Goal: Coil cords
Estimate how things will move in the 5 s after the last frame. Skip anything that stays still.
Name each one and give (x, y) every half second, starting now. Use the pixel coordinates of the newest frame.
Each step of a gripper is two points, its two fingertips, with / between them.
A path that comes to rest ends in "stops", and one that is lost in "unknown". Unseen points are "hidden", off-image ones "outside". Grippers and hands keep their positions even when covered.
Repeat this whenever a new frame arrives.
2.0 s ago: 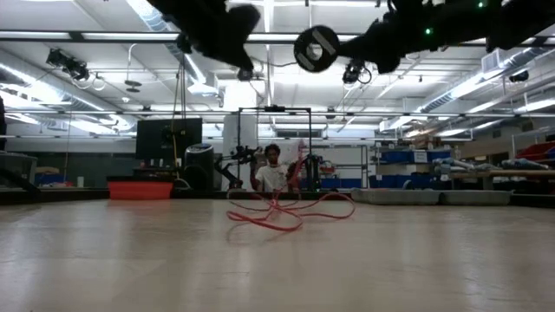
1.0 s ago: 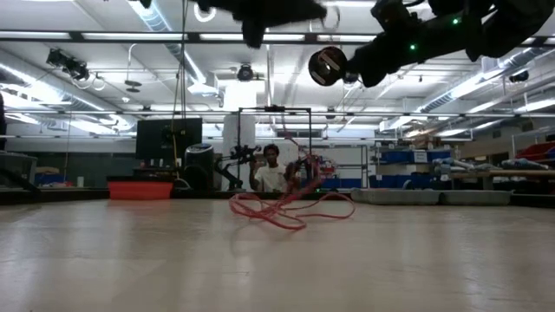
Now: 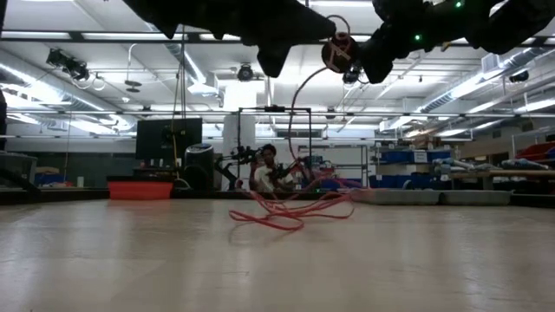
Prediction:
black spool: (341, 53) hidden hidden hidden hidden hidden hidden hidden (340, 36) (338, 50) (335, 75)
red cord: (297, 185) (298, 185) (299, 184) (300, 183) (294, 184) (288, 184) (288, 181) (291, 182) (295, 185) (293, 181) (286, 173)
robot's left gripper: (334, 28)/(334, 28) (350, 30)/(350, 30) (340, 120)/(340, 120) (318, 151)/(318, 151) (301, 123)/(301, 123) (251, 98)/(251, 98) (251, 97)/(251, 97) (266, 89)/(266, 89) (309, 87)/(309, 87) outside outside
robot's right gripper: (355, 50)/(355, 50) (358, 35)/(358, 35) (355, 17)/(355, 17) outside outside outside outside outside (359, 22)/(359, 22) (345, 70)/(345, 70) (347, 86)/(347, 86)

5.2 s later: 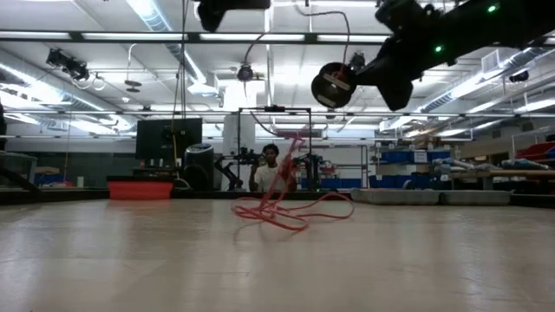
black spool: (334, 85) hidden hidden hidden (325, 19) (319, 41) (318, 46) (318, 47) (317, 56) (315, 68) (312, 75)
red cord: (284, 170) (272, 171) (269, 175) (270, 180) (274, 179) (283, 177) (284, 176) (277, 193) (278, 197) stops
robot's left gripper: (270, 3)/(270, 3) (234, 50)/(234, 50) (246, 72)/(246, 72) (287, 91)/(287, 91) (295, 88)/(295, 88) (318, 52)/(318, 52) (321, 44)/(321, 44) (305, 62)/(310, 56) (286, 36)/(292, 33) (280, 49)/(284, 46) (264, 61)/(265, 57)
robot's right gripper: (352, 79)/(352, 79) (366, 12)/(366, 12) outside outside (342, 18)/(342, 18) (336, 42)/(336, 42) (336, 45)/(336, 45) (336, 44)/(336, 44) (334, 49)/(334, 49) (333, 64)/(333, 64) (328, 63)/(328, 63)

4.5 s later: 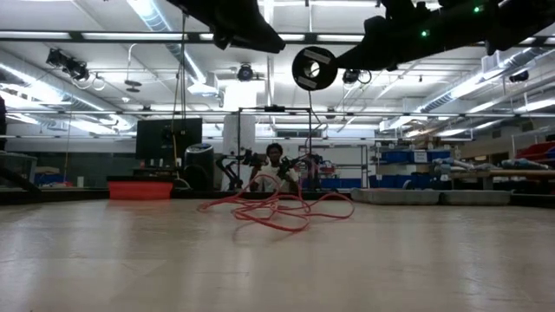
black spool: (315, 68) (312, 75) (310, 82) (309, 85) (307, 76) (306, 65) (305, 62) (305, 60) (305, 60) (302, 64) (300, 69)
robot's left gripper: (280, 49)/(284, 46) (264, 61)/(265, 57) (261, 73)/(262, 71) (266, 67)/(267, 64) (276, 65)/(276, 60) (283, 65)/(283, 61) (289, 59)/(288, 58) (293, 62)/(292, 63) (298, 66)/(298, 66) (299, 70)/(299, 70) (298, 71)/(298, 71)
robot's right gripper: (333, 64)/(333, 64) (328, 63)/(328, 63) (327, 77)/(327, 77) (325, 80)/(325, 80) (324, 72)/(324, 72) (323, 64)/(323, 64) (322, 56)/(322, 56) (322, 56)/(322, 56) (322, 57)/(322, 57) stops

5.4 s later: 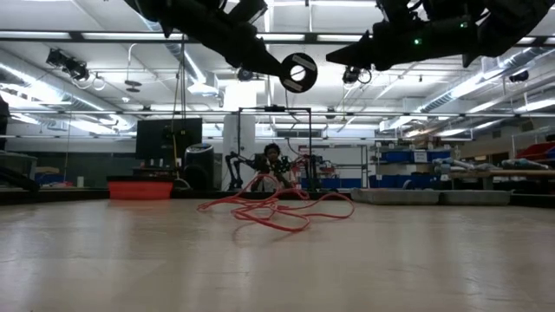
black spool: (298, 73) (296, 58) (294, 43) (294, 42) (294, 47) (303, 53) (304, 52) (305, 51) (303, 58) (297, 67) (291, 71)
robot's left gripper: (290, 74)/(290, 74) (282, 56)/(282, 56) (285, 48)/(285, 48) (286, 46)/(286, 46) (285, 48)/(285, 48) (297, 58)/(297, 58) (298, 56)/(298, 56) (299, 55)/(299, 55) (299, 55)/(299, 55) (287, 71)/(287, 71) (284, 70)/(284, 70)
robot's right gripper: (327, 58)/(328, 58) (330, 81)/(330, 81) (309, 107)/(309, 110) (294, 107)/(293, 111) (296, 112)/(296, 115) (294, 108)/(294, 111) (294, 113)/(295, 115) (291, 106)/(291, 108) (291, 110)/(291, 110) (316, 123)/(316, 123) (331, 92)/(331, 92)

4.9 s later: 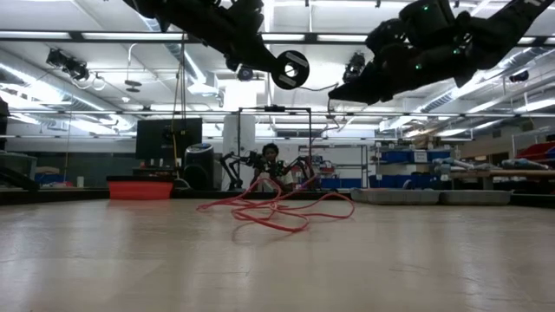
black spool: (290, 70) (293, 73) (295, 71) (293, 73) (295, 64) (299, 52) (298, 49) (286, 52) (279, 32) stops
red cord: (287, 191) (287, 189) (277, 197) (270, 196) (268, 192) (268, 189) (270, 188) (271, 188) (268, 184) stops
robot's left gripper: (283, 71)/(283, 71) (285, 72)/(285, 72) (285, 70)/(285, 70) (282, 73)/(282, 73) (282, 63)/(282, 63) (287, 49)/(287, 49) (285, 57)/(285, 57) (275, 55)/(275, 55) (274, 37)/(274, 37) stops
robot's right gripper: (330, 95)/(330, 95) (329, 80)/(329, 80) (326, 50)/(324, 51) (324, 75)/(324, 76) (313, 107)/(313, 108) (307, 119)/(305, 122) (308, 124)/(305, 128) (307, 127)/(306, 130) (287, 109)/(286, 113) (279, 106)/(278, 113) (275, 111)/(275, 114)

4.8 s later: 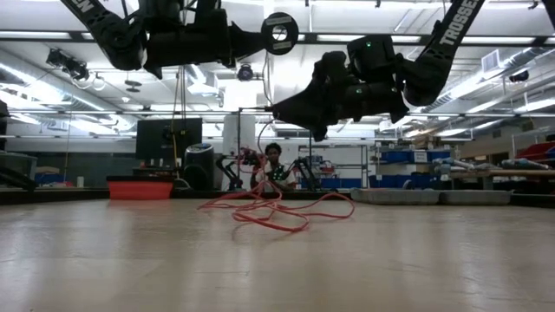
black spool: (279, 33) (279, 33) (279, 33) (278, 44) (277, 62) (275, 81) (274, 88) (272, 94) (274, 85) (276, 74) (278, 60)
red cord: (269, 184) (271, 184) (273, 185) (279, 187) (288, 189) (297, 192) (299, 187) (300, 182) (298, 181) stops
robot's left gripper: (274, 40)/(274, 40) (274, 40)/(274, 40) (274, 39)/(274, 39) (274, 40)/(274, 40) (273, 60)/(273, 60) (268, 80)/(268, 80) (266, 83)/(266, 83) (263, 93)/(263, 93) (260, 85)/(260, 85) (264, 71)/(264, 71) (262, 55)/(262, 55)
robot's right gripper: (275, 109)/(275, 115) (275, 113)/(275, 113) (275, 116)/(275, 116) (280, 129)/(280, 129) (301, 121)/(301, 121) (317, 98)/(317, 98) (313, 77)/(313, 77) (318, 69)/(318, 69) (313, 63)/(313, 63) (295, 61)/(295, 61) (275, 66)/(275, 66)

